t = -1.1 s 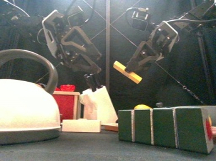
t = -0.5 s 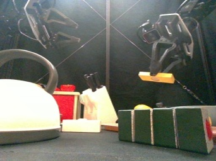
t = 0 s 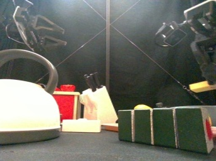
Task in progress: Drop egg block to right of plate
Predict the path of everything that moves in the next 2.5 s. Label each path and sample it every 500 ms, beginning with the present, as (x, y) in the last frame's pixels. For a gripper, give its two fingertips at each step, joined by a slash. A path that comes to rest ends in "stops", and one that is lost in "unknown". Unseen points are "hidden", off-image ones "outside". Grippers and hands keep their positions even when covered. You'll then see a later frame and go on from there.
yellow egg block: (208, 86) hidden (215, 103) hidden hidden hidden
left gripper: (64, 32)/(66, 43) (62, 34)/(64, 47) (60, 37)/(63, 49) (60, 37)/(63, 49) (59, 36)/(63, 48) (59, 35)/(63, 47)

